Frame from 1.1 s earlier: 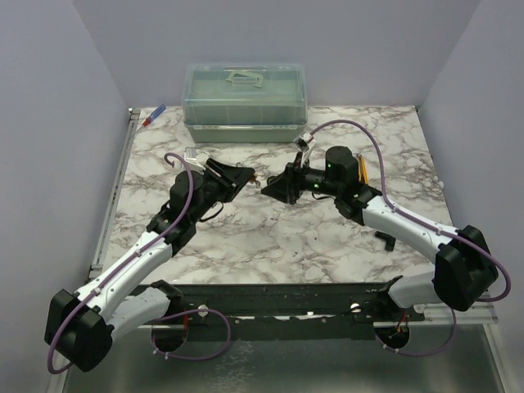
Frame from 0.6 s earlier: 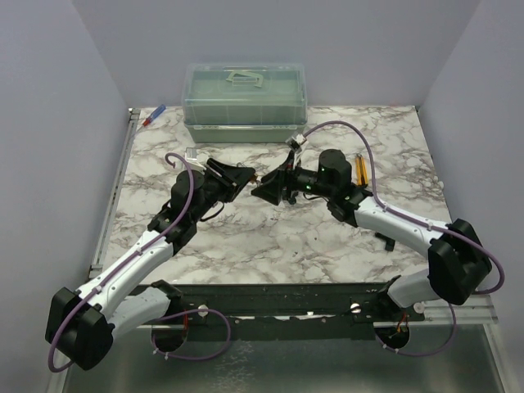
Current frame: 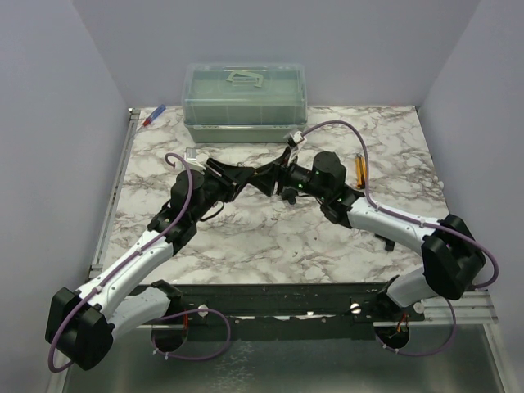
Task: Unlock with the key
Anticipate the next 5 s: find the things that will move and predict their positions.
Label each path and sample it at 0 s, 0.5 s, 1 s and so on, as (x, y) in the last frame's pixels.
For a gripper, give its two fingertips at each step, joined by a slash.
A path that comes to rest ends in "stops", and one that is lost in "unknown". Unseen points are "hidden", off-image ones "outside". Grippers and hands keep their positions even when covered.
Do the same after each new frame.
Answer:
small brass padlock: (254, 174) hidden (255, 175) (255, 182) (255, 187) (255, 190) (261, 187) (262, 195) (262, 193) (263, 186) (264, 179)
robot's left gripper: (249, 176)/(253, 168) (248, 176)/(252, 167) (240, 178)/(247, 165) (244, 178)/(248, 172) (249, 181)/(252, 177) (248, 193)/(256, 182) (229, 179)/(246, 175) (240, 171)/(252, 185) (252, 183)/(256, 195) (255, 187)/(257, 191) (251, 182)/(260, 187)
robot's right gripper: (247, 179)/(254, 171) (247, 175)/(248, 174) (254, 180)/(255, 179) (252, 187)/(253, 186) (253, 190)/(253, 189) (254, 193)/(255, 192) (260, 190)/(261, 188) (259, 200)/(259, 199) (259, 198)/(259, 197) (260, 190)/(260, 189) (259, 182)/(260, 180)

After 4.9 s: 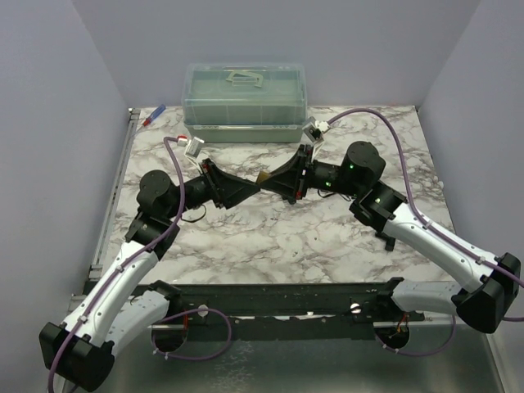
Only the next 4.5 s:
small brass padlock: (263, 179) (266, 180) (265, 191) (262, 204) (250, 191) stops
robot's left gripper: (255, 183)/(260, 187) (229, 178)/(247, 186) (195, 174)/(222, 175) (189, 177)/(218, 177) (189, 177)/(219, 177) (189, 177)/(219, 178) (189, 177)/(219, 178) (188, 177)/(218, 178) (181, 176)/(212, 175) (180, 179)/(211, 176)
robot's right gripper: (259, 183)/(260, 181) (265, 181)/(266, 180) (279, 203)/(280, 203) (266, 208)/(267, 208) (249, 188)/(250, 189) (242, 182)/(248, 187) (244, 187)/(257, 197) (266, 181)/(283, 188) (307, 183)/(329, 183) (324, 201)/(345, 203)

